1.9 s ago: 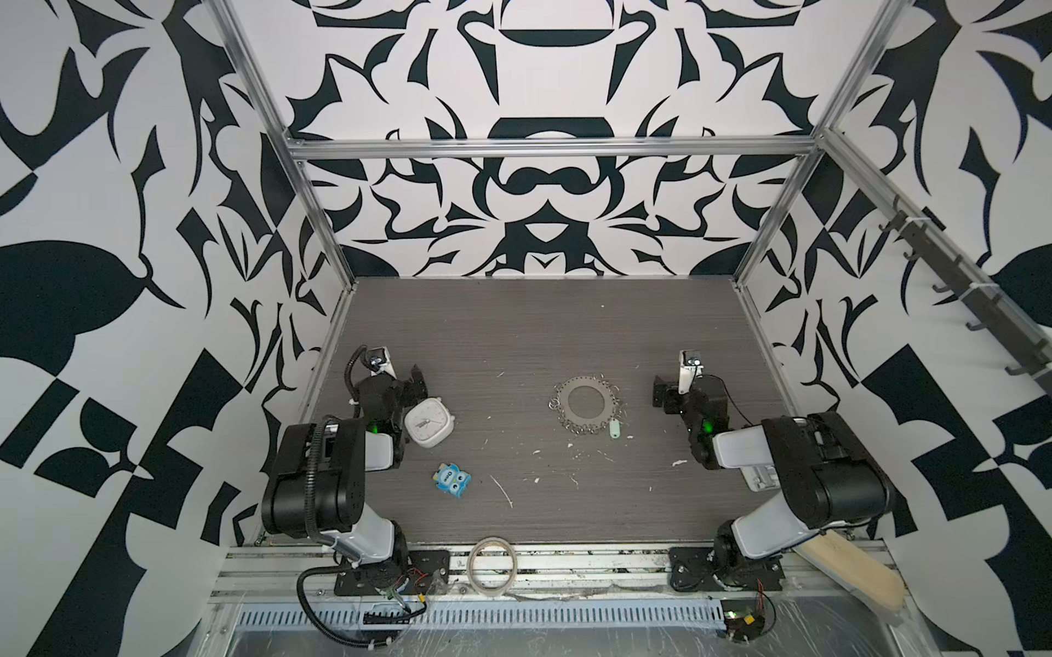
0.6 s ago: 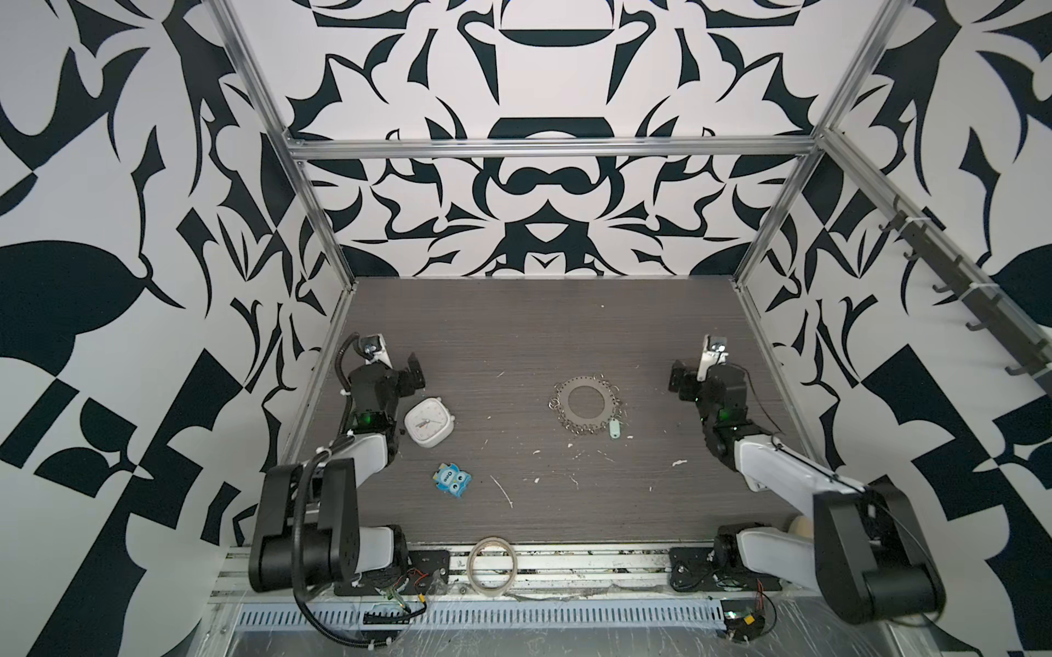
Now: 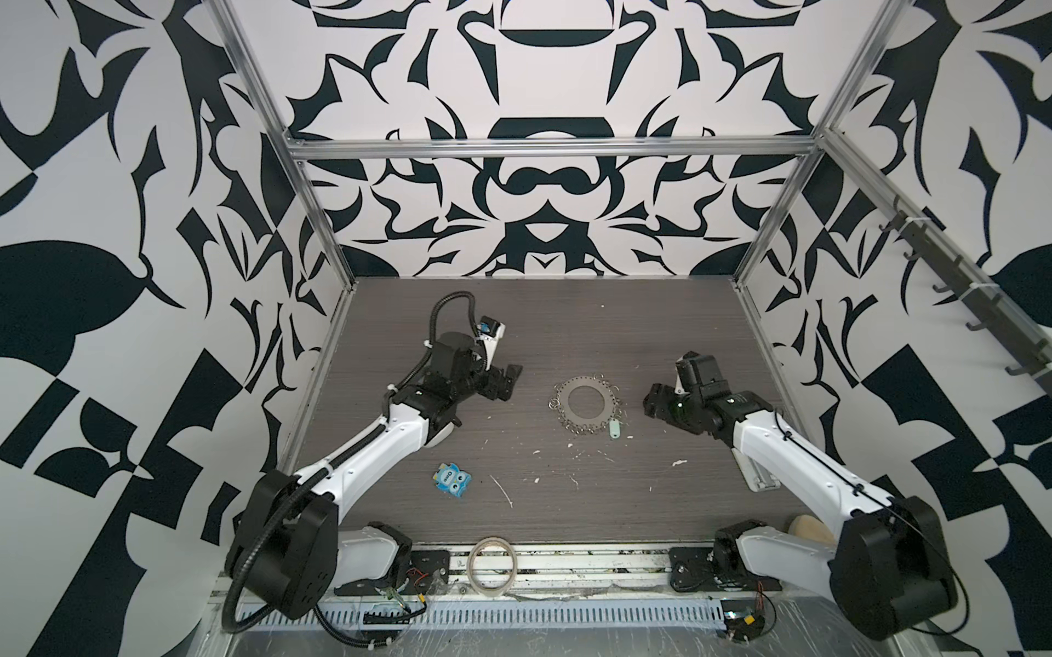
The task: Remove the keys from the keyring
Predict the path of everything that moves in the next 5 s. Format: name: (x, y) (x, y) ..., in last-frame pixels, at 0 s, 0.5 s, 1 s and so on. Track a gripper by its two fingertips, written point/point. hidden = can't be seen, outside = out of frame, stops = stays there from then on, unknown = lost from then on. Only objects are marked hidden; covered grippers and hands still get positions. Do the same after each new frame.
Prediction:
metal disc with keyrings: (585, 404) (585, 404) (585, 404) (585, 404) (585, 404) (584, 403) (581, 399) (576, 392) (572, 382) (578, 367) (583, 361)
robot's left gripper: (485, 352)/(519, 367) (552, 385)/(568, 410) (574, 384)/(584, 408) (581, 389)/(589, 413) (583, 390)/(590, 414) (585, 395)/(590, 418) (586, 401)/(588, 419) (583, 398)/(584, 413) (588, 391)/(589, 399) (584, 386)/(585, 392) (582, 380)/(582, 385)
robot's right gripper: (645, 402)/(672, 412) (629, 406)/(638, 420) (620, 408)/(624, 420) (613, 408)/(616, 417) (612, 410)/(615, 418) (612, 418)/(612, 418) (602, 409)/(602, 409) (596, 402)/(596, 402) (592, 393)/(592, 393) (591, 388)/(591, 388) (589, 384)/(589, 384)

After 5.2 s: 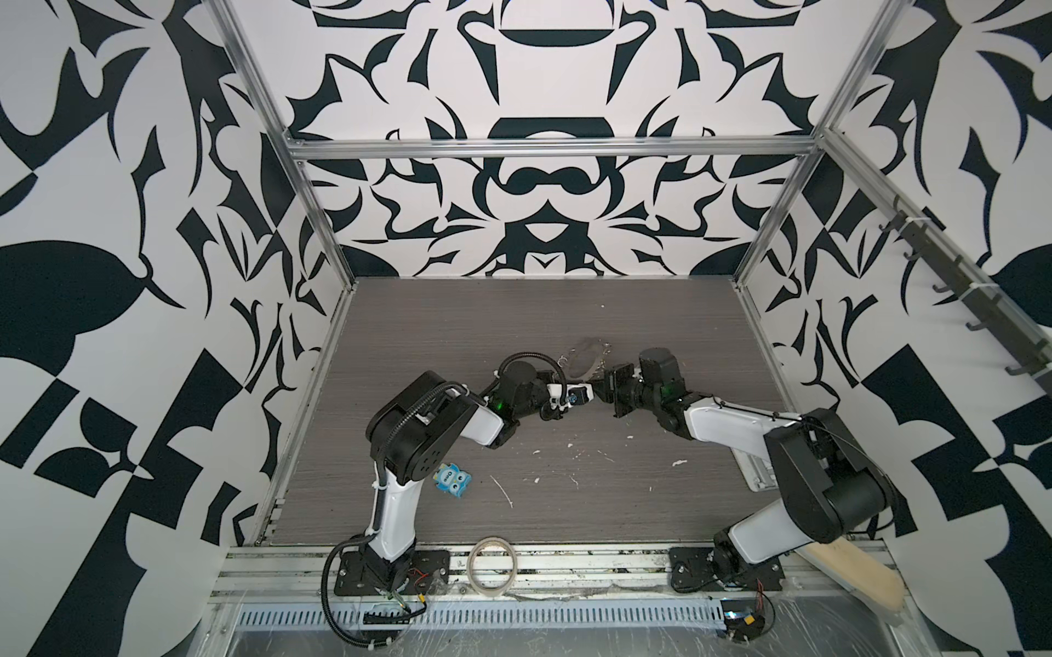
metal disc with keyrings: (584, 360) (584, 358) (579, 360) (574, 361) (574, 363) (575, 367) (573, 372) (569, 379) (572, 388) (570, 387) (570, 401)
robot's left gripper: (580, 379)/(581, 384) (581, 378)/(582, 381) (582, 378)/(583, 381) (582, 379)/(583, 382) (583, 382)/(583, 382) (583, 383)/(583, 383) (582, 379)/(582, 379) (578, 375)/(578, 375) (573, 370)/(573, 370) stops
robot's right gripper: (588, 383)/(588, 383) (588, 383)/(588, 383) (588, 383)/(588, 383) (585, 382)/(585, 382) (585, 382)/(585, 382) (583, 380)/(585, 390) (616, 370)/(618, 384) (600, 390)/(612, 389) (595, 378)/(602, 367) (588, 373)/(592, 361) (577, 375)/(579, 367)

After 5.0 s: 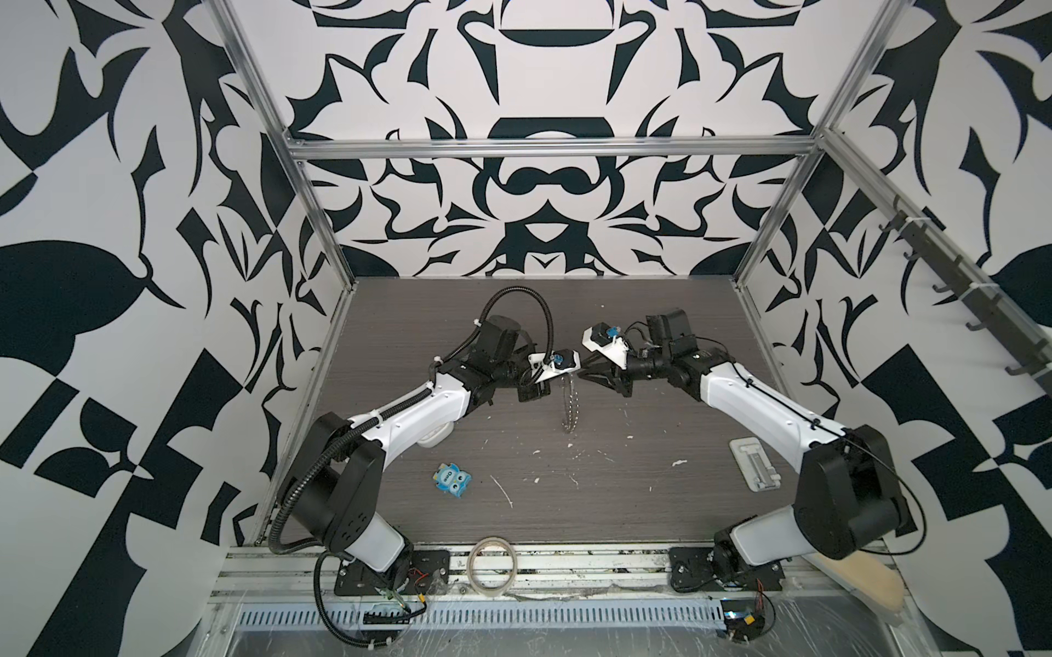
robot's left gripper: (565, 372)/(565, 372) (566, 372)/(566, 372) (561, 369)/(562, 379) (544, 348)/(548, 360) (556, 350)/(558, 359) (564, 357)/(566, 364) stops
robot's right gripper: (578, 375)/(580, 367) (571, 375)/(571, 374) (572, 373)/(572, 373) (574, 360)/(574, 360) (573, 358)/(573, 358) (569, 363)/(569, 363) (570, 362)/(570, 362) (589, 352)/(593, 336) (579, 374)/(583, 360) (565, 378)/(571, 362) (565, 364)/(568, 359)

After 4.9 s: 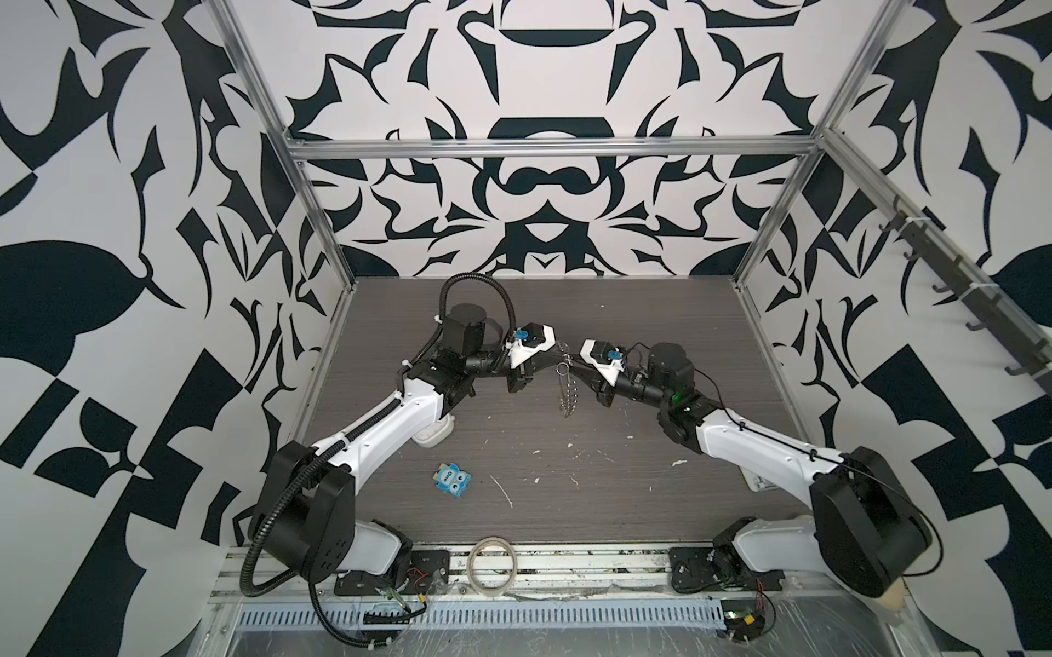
metal disc with keyrings: (565, 381) (567, 383) (561, 385) (561, 383) (563, 384) (560, 379) (557, 375) (557, 367) (562, 357) stops
key with mint green tag: (570, 373) (580, 368) (575, 366) (574, 364) (573, 360) (572, 352) (571, 345) (571, 335) (580, 326) (586, 324) (577, 340)
robot's left gripper: (562, 358)/(562, 358) (561, 359)/(561, 359) (561, 359)/(561, 359) (560, 359)/(560, 359) (560, 359)/(560, 359) (558, 358)/(558, 358) (558, 353)/(558, 353) (553, 349)/(553, 349) (559, 331)/(559, 331) stops
robot's right gripper: (566, 366)/(569, 358) (568, 364)/(572, 354) (567, 366)/(570, 358) (566, 365)/(570, 356) (566, 360)/(567, 360) (573, 357)/(573, 357) (574, 352)/(574, 351) (564, 341)/(564, 341) (573, 333)/(573, 332) stops

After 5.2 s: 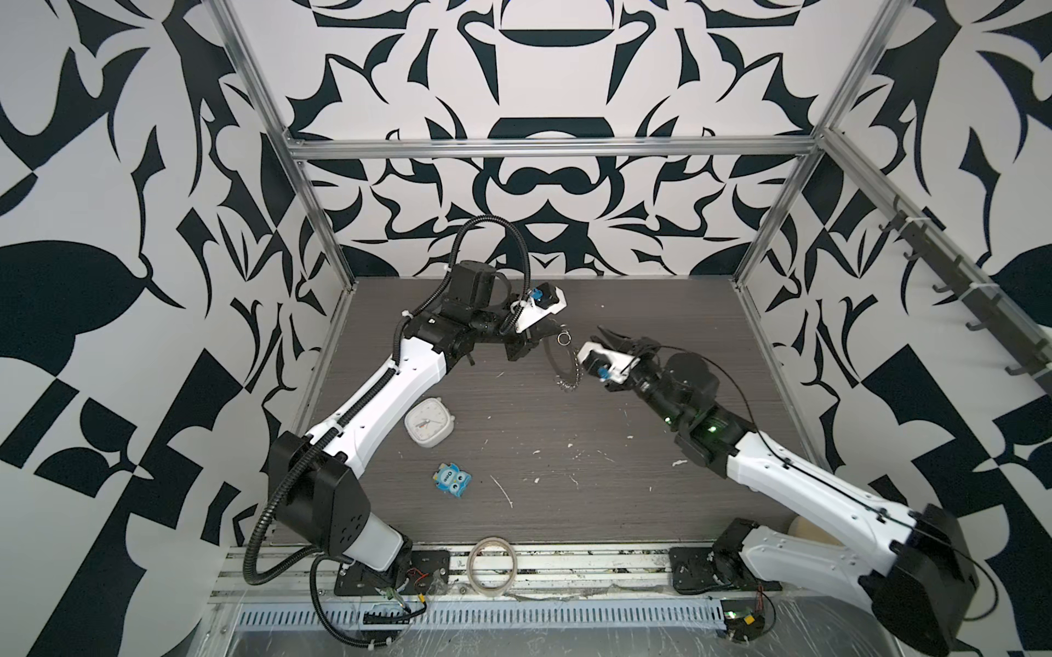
metal disc with keyrings: (562, 360) (554, 378) (541, 400) (537, 405) (538, 404) (538, 407) (536, 410) (535, 412) (533, 407) (531, 407) (539, 414)
key with mint green tag: (570, 350) (558, 366) (545, 388) (541, 399) (542, 400) (541, 402) (539, 406) (539, 409) (540, 404) (544, 397) (552, 390)
robot's left gripper: (559, 329)/(559, 329) (551, 347)/(551, 347) (537, 377)/(537, 377) (534, 383)/(534, 383) stops
robot's right gripper: (594, 334)/(600, 326) (613, 321)/(620, 311) (586, 364)/(588, 353) (558, 394)/(560, 382) (551, 395)/(554, 382) (544, 399)/(547, 386) (539, 404)/(542, 392) (545, 402)/(547, 389) (539, 405)/(543, 392) (550, 394)/(550, 394) (559, 389)/(560, 388)

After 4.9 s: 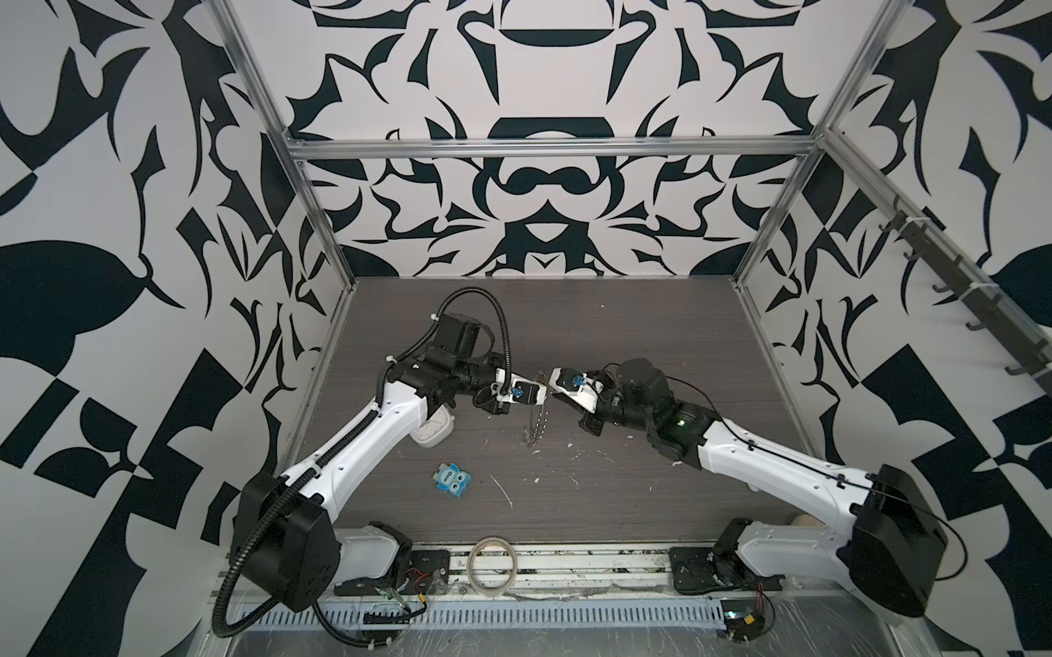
metal disc with keyrings: (536, 414) (549, 410) (551, 395) (555, 386) (553, 384) (556, 384) (557, 384) (556, 378) (557, 362) (558, 339) (556, 324)
key with mint green tag: (551, 391) (556, 384) (560, 366) (569, 352) (573, 350) (575, 352) (577, 354) (578, 349) (580, 335) (582, 313) (582, 299)
robot's left gripper: (539, 388)/(539, 388) (543, 384)/(543, 384) (543, 374)/(543, 374) (546, 361)/(546, 361) (548, 357)/(548, 357) (549, 358)/(549, 358) (550, 359)/(550, 359) (550, 357)/(550, 357) (555, 340)/(555, 340) (558, 313)/(558, 313) (552, 291)/(552, 291)
robot's right gripper: (556, 392)/(557, 391) (563, 382)/(563, 382) (555, 367)/(556, 367) (565, 355)/(565, 355) (567, 354)/(567, 354) (566, 356)/(566, 356) (564, 353)/(565, 353) (562, 351)/(562, 351) (566, 335)/(566, 335) (569, 312)/(568, 312) (565, 295)/(565, 295)

